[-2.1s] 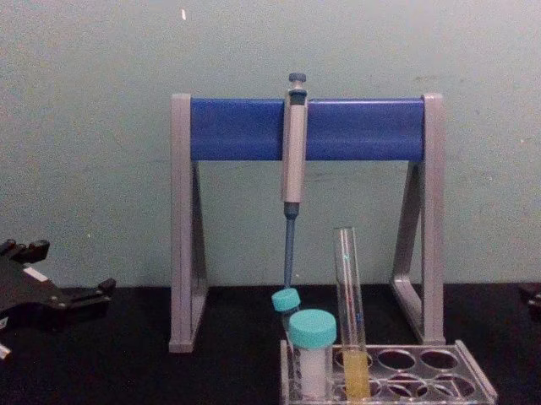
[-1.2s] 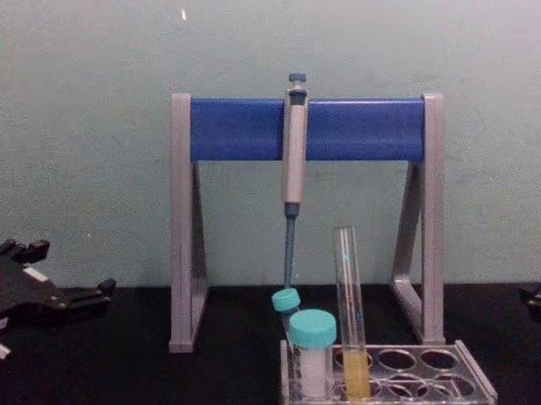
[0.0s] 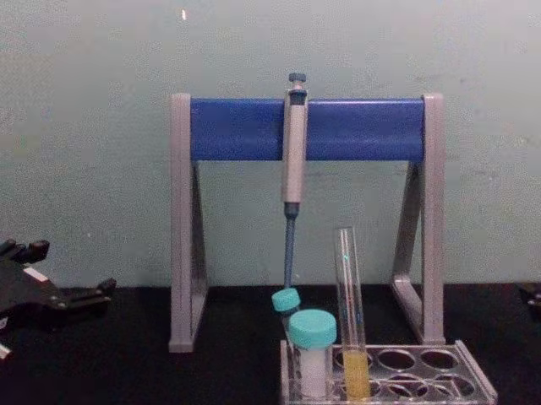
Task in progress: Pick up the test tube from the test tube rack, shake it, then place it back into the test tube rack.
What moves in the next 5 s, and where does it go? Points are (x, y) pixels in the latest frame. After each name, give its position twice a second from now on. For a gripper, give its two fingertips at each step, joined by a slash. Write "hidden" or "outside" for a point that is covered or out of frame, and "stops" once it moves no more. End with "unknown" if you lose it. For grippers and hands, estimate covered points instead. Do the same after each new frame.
robot's right gripper: (524, 289)/outside (524, 289)/outside (514, 296)/outside (474, 318)/(536, 279) (408, 330)/(468, 292) (350, 310)/(408, 279) (315, 295)/(371, 267) (301, 293)/(356, 266) (300, 294)/(355, 268) (302, 292)/(352, 268) (315, 285)/(340, 273)

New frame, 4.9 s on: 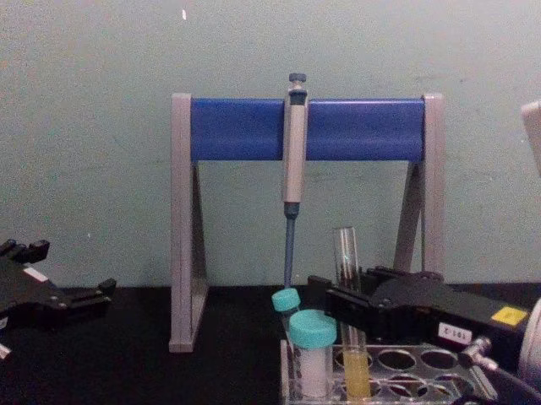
glass test tube with yellow liquid: (353, 324) (353, 323) (355, 314) (369, 309) (373, 281) (376, 219) (380, 197) (406, 189) (438, 213) (371, 216) (390, 205)
robot's right gripper: (312, 286)/(342, 272) (323, 282)/(337, 276) (326, 269)/(340, 263) (343, 256)/(357, 250) (350, 221)/(363, 215) (352, 158)/(366, 152) (358, 140)/(372, 136) (386, 135)/(400, 130) (416, 154)/(430, 150) (350, 157)/(364, 152) (353, 141)/(367, 137)

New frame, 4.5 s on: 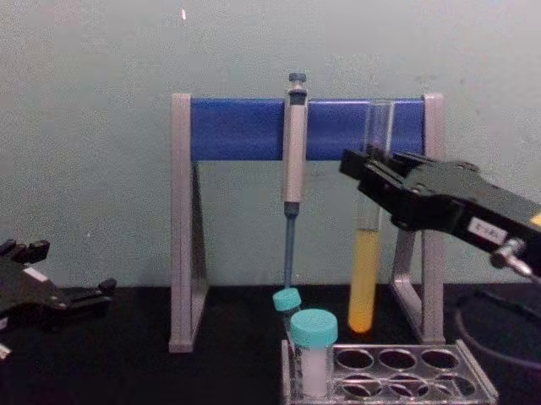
glass test tube with yellow liquid: (371, 216) (390, 205) (409, 193) (421, 197) (417, 214) (392, 196) (393, 185) (405, 182) (431, 188) (458, 210) (418, 204)
robot's right gripper: (350, 157)/(364, 152) (353, 141)/(367, 137) (371, 135)/(385, 131) (419, 136)/(433, 132) (385, 159)/(399, 154) (347, 135)/(361, 131) (380, 129)/(394, 125) (383, 127)/(398, 124) (415, 129)/(429, 125) (439, 157)/(453, 152) (364, 160)/(378, 155)

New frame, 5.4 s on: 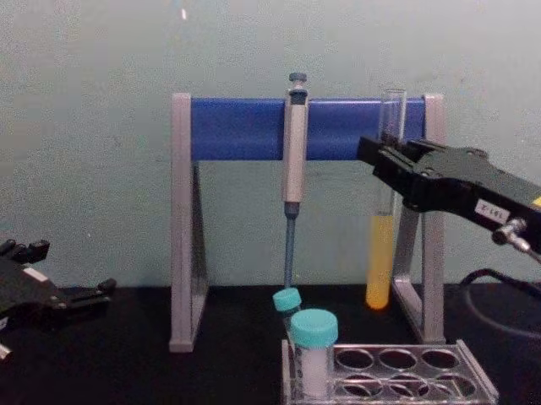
glass test tube with yellow liquid: (385, 198) (399, 192) (401, 194) (393, 200) (384, 210) (372, 240) (368, 262) (366, 279) (365, 300) (363, 318) (362, 322)
robot's right gripper: (364, 143)/(378, 139) (380, 138)/(394, 133) (381, 138)/(395, 134) (378, 139)/(392, 135) (362, 150)/(376, 145) (350, 178)/(363, 173) (347, 200)/(360, 195) (346, 214)/(359, 209) (342, 248)/(355, 243) (340, 274)/(353, 268) (338, 281)/(352, 275)

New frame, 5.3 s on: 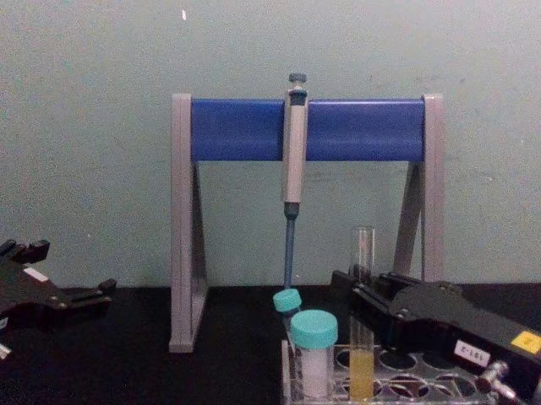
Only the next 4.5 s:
robot's right gripper: (338, 281)/(352, 275) (326, 286)/(358, 272) (315, 291)/(370, 267) (316, 286)/(370, 263) (358, 169)/(416, 151) (466, 191)/(539, 170) (479, 302)/outside (483, 346)/outside stops

